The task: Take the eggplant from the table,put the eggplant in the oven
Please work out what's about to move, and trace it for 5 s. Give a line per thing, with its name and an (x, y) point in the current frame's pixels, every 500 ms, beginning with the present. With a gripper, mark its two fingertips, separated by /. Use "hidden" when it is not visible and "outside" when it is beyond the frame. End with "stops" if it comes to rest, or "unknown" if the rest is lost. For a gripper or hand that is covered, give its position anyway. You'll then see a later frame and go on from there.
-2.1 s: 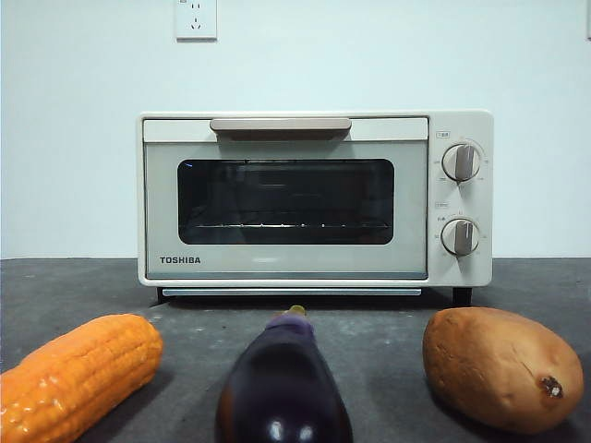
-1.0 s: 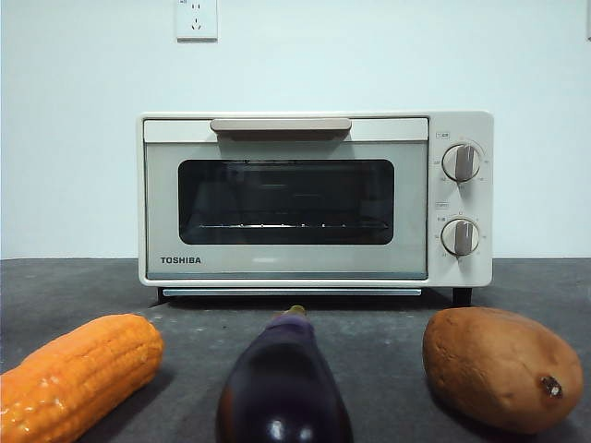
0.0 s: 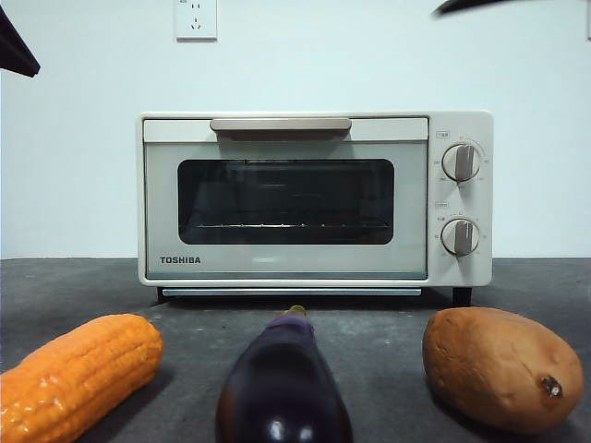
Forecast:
purple eggplant: (284, 388) (284, 388) (305, 321) (340, 210) hidden hidden hidden hidden hidden (288, 182) (299, 203)
toaster oven door: (286, 198) (286, 198) (286, 198) (286, 198) (286, 198) (285, 200) (280, 235) (276, 293) (275, 299) stops
left gripper: (39, 68)/(34, 75) (39, 68)/(34, 75) (39, 69)/(34, 75) (94, 61)/(89, 68) (212, 73)/(206, 78) (272, 124)/(266, 128) (269, 132)/(262, 137) (203, 109)/(195, 114) (80, 119)/(74, 124) (3, 167)/(0, 173) (3, 167)/(0, 173)
right gripper: (435, 13)/(536, 0) (250, 161)/(352, 204) (230, 326)/(325, 323) (233, 235)/(312, 229) outside outside outside outside outside (262, 181)/(259, 202) (274, 199)/(272, 220)

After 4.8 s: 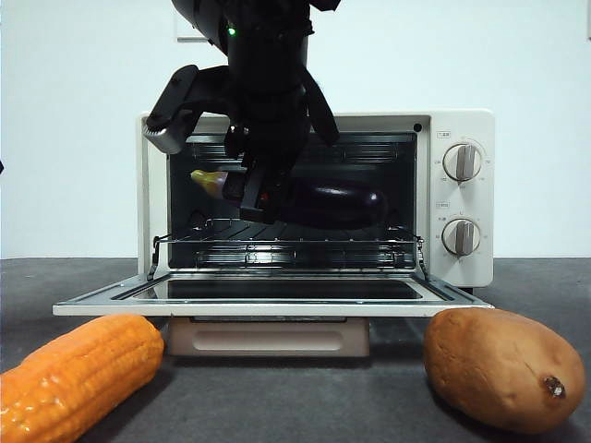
purple eggplant: (297, 199) (303, 210) (309, 211) (316, 211) (319, 208) (319, 200) (318, 196) (315, 201) (310, 202) stops
toaster oven door: (275, 299) (275, 299) (275, 299) (275, 299) (276, 291) (277, 258) (284, 204) (286, 198) stops
left gripper: (3, 167)/(0, 173) (3, 168)/(0, 173) (8, 200)/(4, 207) (54, 297)/(50, 304) (95, 321)/(90, 328) (114, 285)/(109, 294) (156, 176)/(153, 183) (148, 86)/(144, 93) (43, 61)/(37, 69) outside outside
right gripper: (272, 198)/(270, 219) (277, 201)/(275, 221) (259, 184)/(262, 201) (280, 130)/(284, 136) (328, 20)/(334, 23) outside outside (550, 118)/(565, 126) (529, 145)/(538, 153) (551, 109)/(558, 119) (563, 91)/(568, 102)

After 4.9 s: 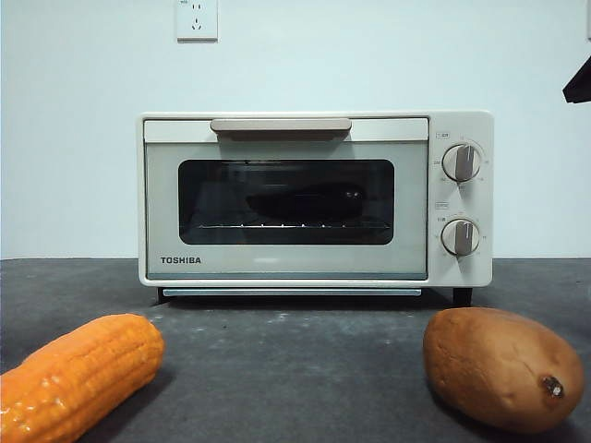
right gripper: (563, 91)/(568, 102) (563, 91)/(568, 101) (561, 89)/(567, 99) (558, 77)/(562, 88) (559, 77)/(562, 88) outside outside outside outside outside outside

